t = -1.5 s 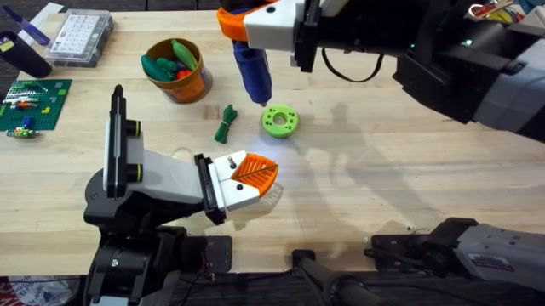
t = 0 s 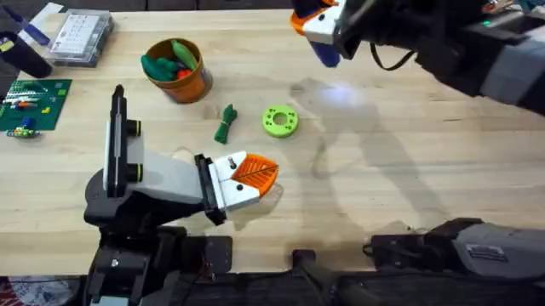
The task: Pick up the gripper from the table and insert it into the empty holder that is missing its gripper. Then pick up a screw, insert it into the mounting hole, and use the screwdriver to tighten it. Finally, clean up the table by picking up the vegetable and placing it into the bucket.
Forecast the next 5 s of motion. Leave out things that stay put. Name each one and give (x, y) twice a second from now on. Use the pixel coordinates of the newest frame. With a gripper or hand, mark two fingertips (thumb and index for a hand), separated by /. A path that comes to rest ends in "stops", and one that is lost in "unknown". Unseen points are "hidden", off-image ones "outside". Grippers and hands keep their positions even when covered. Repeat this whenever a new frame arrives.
blue electric screwdriver: (317, 30) hidden hidden hidden hidden hidden (323, 56) stops
left gripper: (278, 165)/(278, 167) (278, 165)/(278, 167) (278, 165)/(278, 167) (278, 165)/(278, 167) (278, 165)/(278, 167) (278, 165)/(278, 167) (276, 162)/(280, 171) (273, 155)/(284, 179) (256, 130)/(283, 165) (186, 123)/(236, 131) (186, 122)/(236, 113)
right gripper: (291, 20)/(301, 6) (300, 40)/(304, 24) (308, 59)/(306, 41) (310, 65)/(306, 44) (308, 55)/(306, 35) (305, 28)/(307, 13) (315, 17)/(331, 2) (348, 31)/(389, 7) (363, 46)/(415, 20) (370, 41)/(422, 19) (376, 51)/(428, 25)

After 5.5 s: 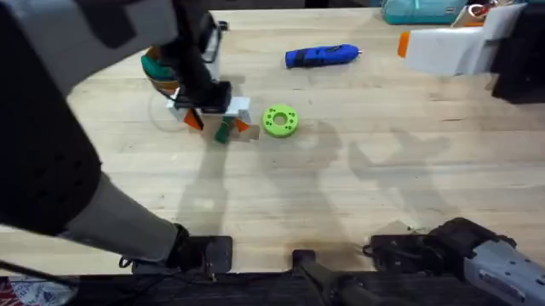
green toy asparagus bundle: (226, 124) (226, 124) (220, 113) (198, 88) (177, 63) (171, 55) (174, 57) (178, 60) stops
left gripper: (201, 130)/(241, 132) (213, 128)/(236, 131) (215, 116)/(225, 118) (193, 87)/(203, 89) (171, 58)/(181, 59) (147, 39)/(167, 40) (122, 26)/(157, 27) (97, 14)/(148, 14) (91, 13)/(145, 13) (89, 14)/(144, 14) (98, 25)/(154, 23)
right gripper: (401, 37)/(454, 25) (402, 36)/(455, 25) (402, 36)/(455, 25) (402, 36)/(455, 25) (402, 36)/(455, 25) (402, 36)/(455, 25) (402, 36)/(455, 25) (402, 36)/(455, 25) (402, 36)/(455, 25) (402, 36)/(455, 25) (404, 43)/(458, 36)

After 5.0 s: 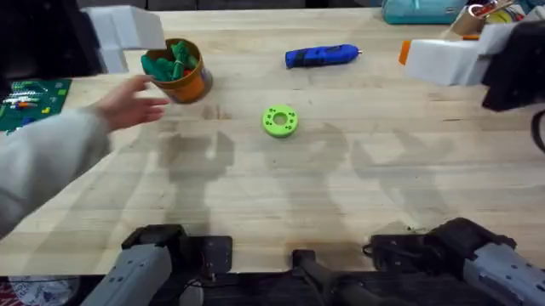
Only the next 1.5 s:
orange bucket of toy vegetables: (177, 71) (95, 102) hidden hidden
left gripper: (98, 25)/(154, 23) (106, 49)/(165, 48) (112, 63)/(169, 59) (126, 76)/(179, 73)
right gripper: (404, 43)/(458, 36) (410, 57)/(465, 52) (411, 70)/(461, 67) (411, 83)/(458, 80)
human hand: (152, 78)/(169, 101) (72, 104)/(104, 122) outside outside

